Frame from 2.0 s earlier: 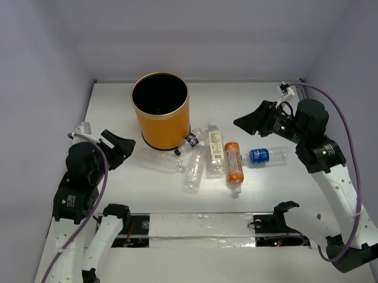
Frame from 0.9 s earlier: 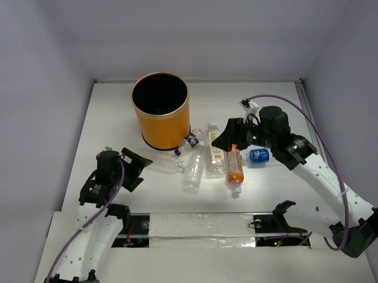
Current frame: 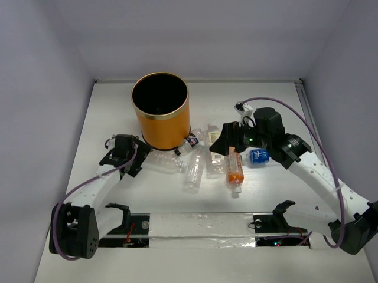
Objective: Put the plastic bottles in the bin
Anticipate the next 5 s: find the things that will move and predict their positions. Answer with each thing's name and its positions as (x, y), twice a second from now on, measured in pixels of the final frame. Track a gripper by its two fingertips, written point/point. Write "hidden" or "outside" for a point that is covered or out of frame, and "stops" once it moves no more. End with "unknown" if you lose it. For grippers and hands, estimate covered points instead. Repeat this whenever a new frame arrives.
clear ribbed bottle with white cap: (161, 160) (163, 159) (160, 158) (154, 151) (148, 118) (142, 72) (151, 83) (161, 96) hidden (167, 94) hidden
large square bottle with pale yellow label: (215, 150) (215, 150) (215, 150) (215, 150) (218, 149) (219, 137) (215, 95) (189, 55) (167, 72) (157, 107) (158, 117)
left gripper: (152, 150)/(141, 169) (153, 150)/(143, 167) (150, 148)/(141, 164) (143, 141)/(135, 154) (133, 104)/(126, 122) (124, 55)/(121, 74) (136, 53)/(128, 74) (154, 53)/(110, 61) (154, 79)/(118, 88) (158, 72)/(131, 91) (193, 114)/(176, 123)
right gripper: (209, 149)/(235, 152) (210, 153)/(235, 154) (210, 146)/(229, 146) (209, 142)/(225, 141) (209, 144)/(227, 142) (210, 136)/(229, 134) (207, 95)/(228, 105) (185, 54)/(207, 67) (161, 72)/(182, 83) (174, 76)/(189, 90) (217, 125)/(229, 138)

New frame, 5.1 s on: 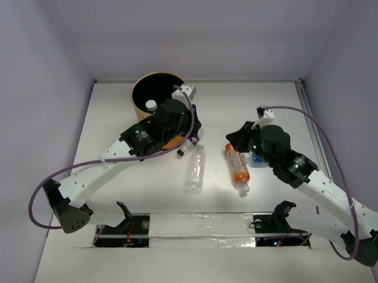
slim clear bottle with white cap: (197, 167) (197, 167) (197, 167) (195, 164) (189, 116) (148, 62) (148, 84) (154, 87) (165, 95) stops
bottle with orange label: (238, 166) (238, 166) (238, 166) (237, 164) (233, 114) (207, 61) (177, 59) (173, 68) (162, 89) (156, 95) (157, 96)
left gripper: (201, 124)/(186, 131) (212, 147)/(189, 153) (209, 158)/(185, 158) (204, 160)/(187, 159) (197, 116)/(179, 117) (157, 62)/(134, 67) (151, 66)/(118, 74) (153, 77)/(120, 90) (153, 80)/(127, 96) (192, 110)/(172, 115) (206, 139)/(184, 128)
right gripper: (226, 137)/(239, 149) (226, 153)/(243, 156) (224, 150)/(243, 150) (225, 154)/(242, 151) (224, 99)/(241, 108) (204, 43)/(219, 59) (174, 40)/(188, 56) (167, 50)/(185, 65) (160, 67)/(178, 80) (207, 90)/(215, 106) (253, 139)/(263, 153)

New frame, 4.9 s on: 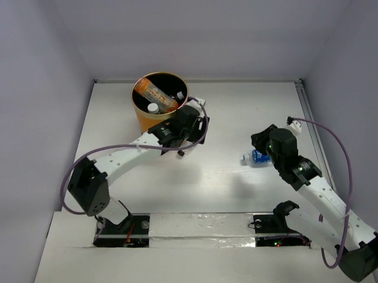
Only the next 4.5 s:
small Pepsi bottle with black cap: (191, 141) (191, 141) (191, 141) (196, 137) (195, 79) (160, 66) (165, 87) (161, 83) hidden hidden
bottle with blue label: (268, 155) (268, 155) (268, 155) (267, 156) (267, 140) (243, 99) (204, 73) (176, 75) (163, 96) (164, 98)
left gripper: (206, 137)/(184, 129) (207, 147)/(184, 125) (206, 145)/(185, 123) (204, 138)/(190, 131) (203, 78)/(186, 79) (168, 66)/(148, 69) (176, 82)/(139, 85) (157, 65)/(133, 87) (153, 78)/(131, 96) (150, 78)/(133, 101)
right gripper: (252, 137)/(260, 151) (260, 144)/(273, 163) (270, 145)/(285, 170) (267, 144)/(281, 165) (266, 130)/(279, 147) (240, 88)/(254, 106) (198, 63)/(214, 80) (169, 66)/(185, 78) (153, 95)/(171, 99) (153, 94)/(171, 94)

